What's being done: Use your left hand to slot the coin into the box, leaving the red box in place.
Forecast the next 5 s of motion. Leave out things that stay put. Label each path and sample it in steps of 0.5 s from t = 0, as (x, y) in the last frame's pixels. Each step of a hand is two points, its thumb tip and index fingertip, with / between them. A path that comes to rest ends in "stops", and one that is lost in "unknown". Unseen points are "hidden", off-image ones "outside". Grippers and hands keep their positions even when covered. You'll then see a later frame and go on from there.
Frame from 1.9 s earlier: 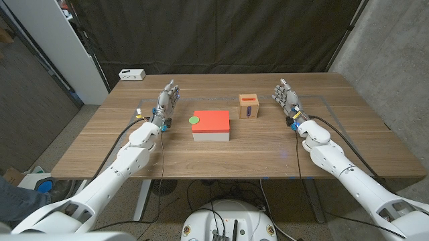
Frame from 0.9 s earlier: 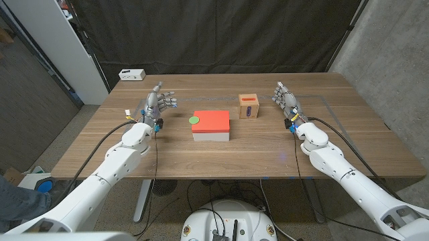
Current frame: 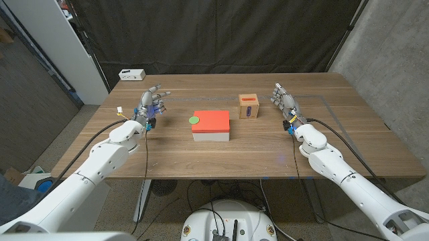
left robot hand: (160, 85)/(170, 93) (162, 94)/(169, 99) (164, 100)/(170, 105) (167, 105)/(171, 110) (170, 110)/(172, 116) (175, 113)/(177, 120) (183, 115)/(184, 121) (187, 116)/(188, 122) (190, 117)/(189, 122) (192, 118)/(191, 123) (195, 119)/(192, 123)
right robot hand: (277, 84)/(274, 90) (276, 85)/(274, 91) (275, 87)/(273, 93) (275, 88)/(273, 94) (275, 90)/(273, 95) (275, 91)/(274, 96) (277, 92)/(275, 97) (278, 93)/(276, 98) stops

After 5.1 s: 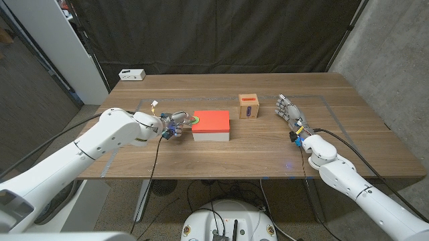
green coin: (194, 120) (196, 119) (194, 118) (193, 119) (192, 119) (191, 119) (188, 116) (186, 110) (184, 102) (187, 94) (191, 80)
left robot hand: (195, 119)/(192, 123) (198, 120)/(193, 123) (195, 119)/(192, 121) (194, 120)/(191, 122) (193, 119)/(190, 121) (191, 119)/(188, 120) (188, 117)/(185, 118) (185, 111)/(183, 110) (182, 102)/(180, 100) (185, 95)/(183, 91) (188, 80)/(187, 76)
right robot hand: (281, 95)/(278, 100) (283, 95)/(280, 100) (284, 94)/(280, 100) (283, 94)/(279, 100) (282, 94)/(279, 99) (282, 94)/(279, 99) (283, 95)/(280, 100) (284, 95)/(281, 100) (285, 94)/(282, 100) (288, 94)/(283, 99) (290, 92)/(284, 97)

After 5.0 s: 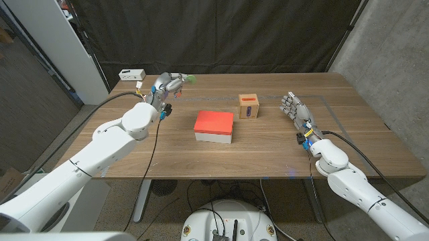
green coin: (191, 80) (196, 73) (201, 71) (209, 71) (216, 72) (222, 74) (228, 75) (233, 77) (236, 78) (239, 80) (242, 82)
left robot hand: (188, 80)/(187, 76) (193, 73)/(193, 69) (198, 71)/(198, 67) (206, 70)/(206, 66) (214, 71)/(214, 67) (220, 72)/(220, 68) (227, 73)/(226, 69) (232, 74)/(231, 70) (235, 75)/(234, 71) (239, 77)/(237, 74) (243, 79)/(240, 76)
right robot hand: (290, 92)/(284, 97) (289, 91)/(283, 95) (289, 91)/(284, 96) (291, 92)/(285, 96) (293, 93)/(286, 97) (295, 93)/(288, 97) (297, 94)/(290, 98) (300, 96)/(292, 100) stops

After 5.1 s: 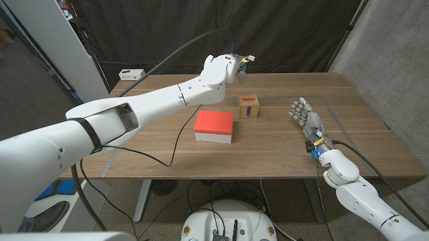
left robot hand: (243, 80)/(241, 76) (244, 84)/(241, 81) (245, 87)/(243, 84) (248, 89)/(245, 86) (248, 91)/(245, 87) (247, 92)/(245, 88) (247, 93)/(245, 90) (248, 94)/(245, 91) (248, 95)/(245, 92) stops

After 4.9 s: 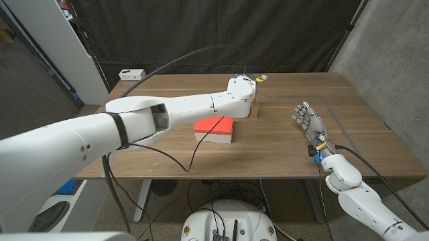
left robot hand: (249, 98)/(246, 94) (249, 98)/(246, 95) (249, 99)/(246, 95) (249, 99)/(246, 96) (248, 99)/(245, 96) (248, 99)/(245, 96) (249, 98)/(245, 95) (253, 96)/(247, 93) (254, 95)/(247, 91) (252, 93)/(247, 88) (249, 90)/(244, 84)

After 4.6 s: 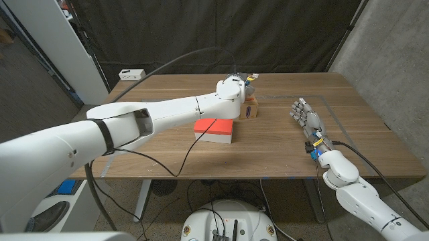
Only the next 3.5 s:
left robot hand: (252, 92)/(247, 88) (248, 89)/(244, 84) (243, 86)/(239, 79) (236, 82)/(231, 76) (227, 78)/(224, 76) (219, 79)/(219, 76) (211, 80)/(208, 76) (200, 84)/(198, 80)
right robot hand: (301, 98)/(295, 102) (298, 98)/(293, 102) (296, 97)/(291, 101) (294, 96)/(290, 99) (294, 94)/(290, 98) stops

